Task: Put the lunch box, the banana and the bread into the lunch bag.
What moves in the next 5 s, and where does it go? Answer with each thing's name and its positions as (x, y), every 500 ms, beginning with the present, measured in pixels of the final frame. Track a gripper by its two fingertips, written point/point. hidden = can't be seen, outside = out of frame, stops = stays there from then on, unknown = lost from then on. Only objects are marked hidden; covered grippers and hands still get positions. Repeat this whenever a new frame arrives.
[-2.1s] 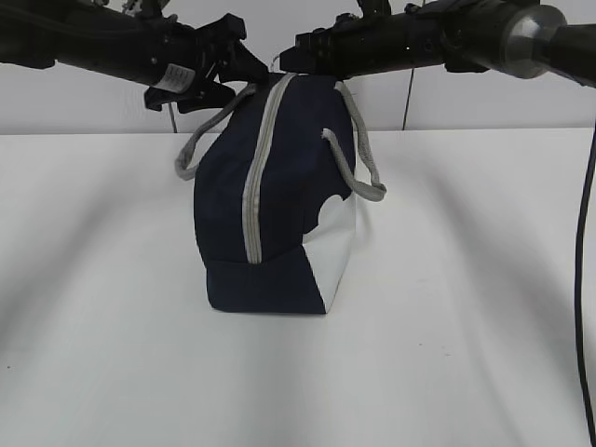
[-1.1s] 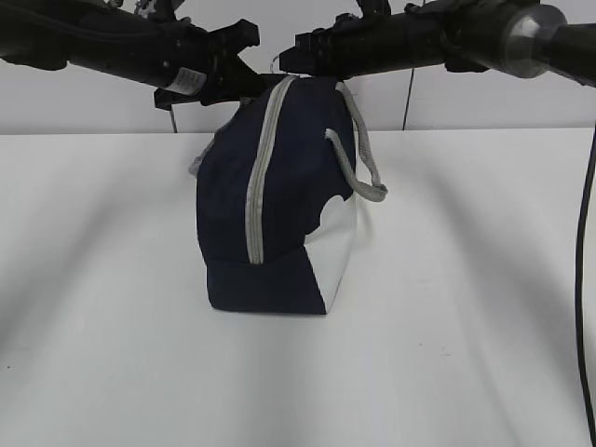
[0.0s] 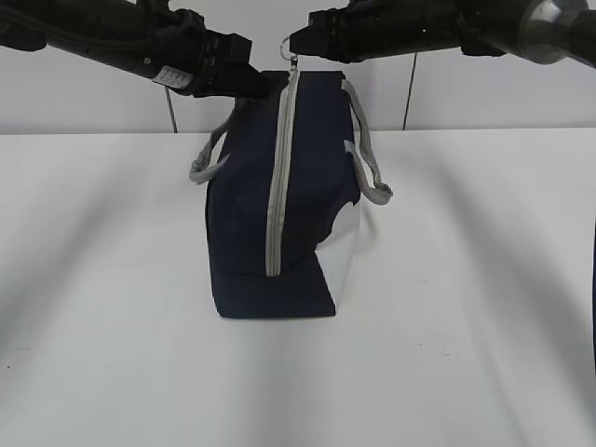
robot's left gripper: (269, 90)/(270, 90) (270, 83)/(271, 83) (271, 86)/(272, 86) (271, 84)/(272, 84) (272, 85)/(273, 85) (272, 85)/(273, 85) (273, 84)/(274, 84) (235, 85)/(255, 78) (149, 92)/(171, 79) (81, 96)/(106, 86) (17, 161)/(49, 159)
robot's right gripper: (305, 45)/(305, 45) (303, 67)/(303, 67) (307, 75)/(307, 75) (310, 67)/(310, 67) (309, 93)/(309, 93) (309, 112)/(309, 112) (307, 96)/(309, 97) (305, 30)/(325, 41) outside outside/(388, 13) (461, 73)/(503, 69)

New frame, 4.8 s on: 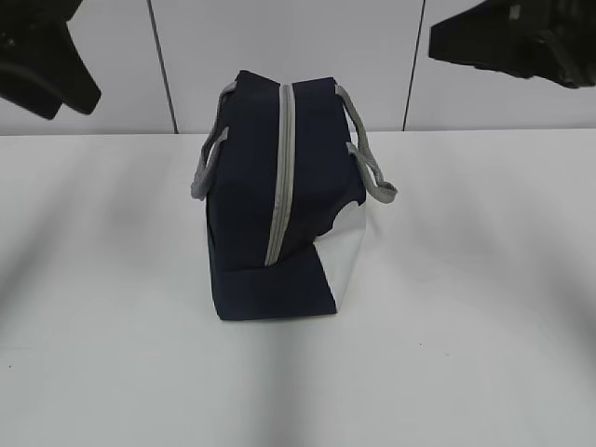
robot's left gripper: (57, 108)/(88, 104) outside outside stops
robot's right gripper: (439, 47)/(477, 50) (461, 107)/(506, 92) (480, 106)/(530, 90) (481, 129)/(531, 113) (489, 161)/(538, 147) (493, 159)/(543, 148) (523, 199)/(576, 180) (505, 237)/(553, 210) outside outside outside

